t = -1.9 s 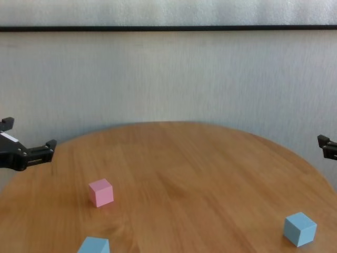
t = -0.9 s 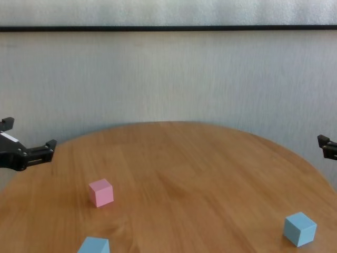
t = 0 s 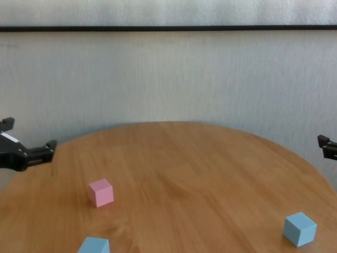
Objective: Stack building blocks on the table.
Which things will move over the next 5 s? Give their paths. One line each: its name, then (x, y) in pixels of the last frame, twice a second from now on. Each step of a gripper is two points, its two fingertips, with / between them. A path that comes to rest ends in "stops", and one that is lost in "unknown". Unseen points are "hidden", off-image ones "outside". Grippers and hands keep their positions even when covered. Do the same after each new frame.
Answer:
robot's left gripper: (16, 119)/(55, 141) (23, 134)/(59, 152) (34, 149)/(66, 167) (50, 171)/(81, 191) (61, 187)/(97, 205) (61, 197)/(99, 218) (68, 202)/(108, 222) (67, 211)/(108, 231) (67, 218)/(108, 238) (72, 222)/(113, 242) (73, 224)/(113, 246)

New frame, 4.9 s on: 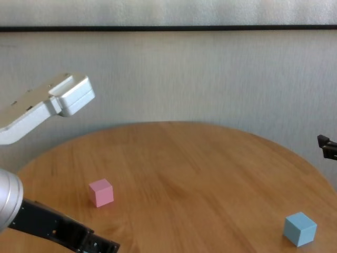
light blue cube: hidden hidden (94, 250) (94, 250) (94, 250) (93, 250) (88, 249) (83, 245) (85, 230) (106, 200) (126, 192)
robot's left gripper: (73, 223)/(113, 245) (73, 226)/(112, 248) (72, 227)/(112, 249) (70, 229)/(109, 250) (68, 228)/(107, 249) (68, 227)/(106, 248) (73, 230)/(101, 246) (77, 231)/(94, 240) (80, 207)/(94, 216) (104, 177)/(117, 188) (134, 170)/(146, 181)

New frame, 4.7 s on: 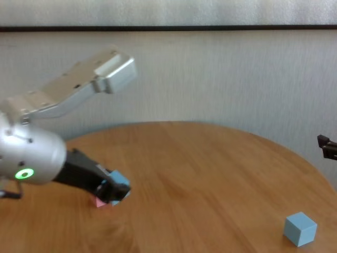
light blue cube: (115, 188) (134, 195) (152, 202) (167, 208) (165, 212) (163, 216) (161, 220) stops
robot's left gripper: (117, 172)/(129, 183) (144, 171)/(156, 182) (160, 183)/(172, 194) (164, 195)/(175, 207) (161, 198)/(172, 211) (159, 196)/(176, 214) (156, 185)/(183, 211) (137, 149)/(172, 168) (57, 104)/(99, 116) (20, 88)/(66, 100) (24, 89)/(70, 101)
robot's right gripper: (318, 139)/outside (318, 139)/outside (318, 139)/outside (318, 139)/outside (318, 139)/outside (318, 139)/outside (318, 139)/outside (318, 139)/outside (318, 139)/outside (316, 141)/outside (296, 154)/(335, 142)

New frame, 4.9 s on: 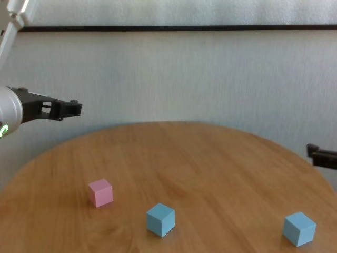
light blue cube: (300, 229) (300, 229) (300, 229) (300, 229) (300, 229) (300, 229) (300, 229) (300, 229) (300, 229) (289, 216) (279, 203)
robot's right gripper: (301, 150)/outside (276, 175)/(315, 168) (272, 202)/(311, 193) (276, 217)/(314, 204) (272, 221)/(309, 207) (270, 224)/(306, 210) (269, 225)/(305, 211) (270, 224)/(304, 211) (275, 222)/(299, 213) (279, 218)/(294, 213) (267, 200)/(280, 195)

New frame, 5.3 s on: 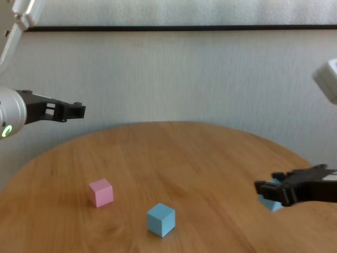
light blue cube: (273, 195) (225, 188) (186, 183) (164, 187) (160, 195) (165, 198) (164, 200) (160, 202) stops
robot's right gripper: (248, 188)/(261, 182) (201, 179)/(213, 172) (163, 176)/(174, 167) (145, 184)/(154, 174) (141, 192)/(151, 182) (144, 195)/(153, 185) (142, 197)/(152, 187) (140, 198)/(150, 188) (139, 198)/(149, 188) (137, 200)/(150, 186) (130, 191)/(152, 169)

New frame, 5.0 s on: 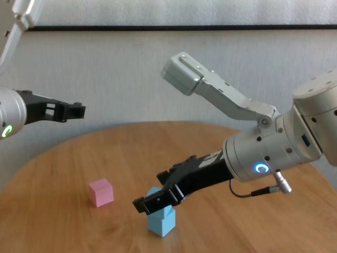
robot's left gripper: (27, 91)/(73, 103) (27, 91)/(73, 103) (27, 91)/(73, 103) (27, 91)/(73, 103) (27, 91)/(73, 103) (28, 92)/(74, 103) (30, 100)/(75, 112) (47, 111)/(89, 125) (65, 134)/(99, 151) (70, 151)/(100, 170) (79, 155)/(108, 175)
robot's right gripper: (130, 191)/(152, 169) (140, 139)/(169, 116) (184, 89)/(218, 69) (205, 74)/(241, 54) (204, 75)/(239, 55) stops

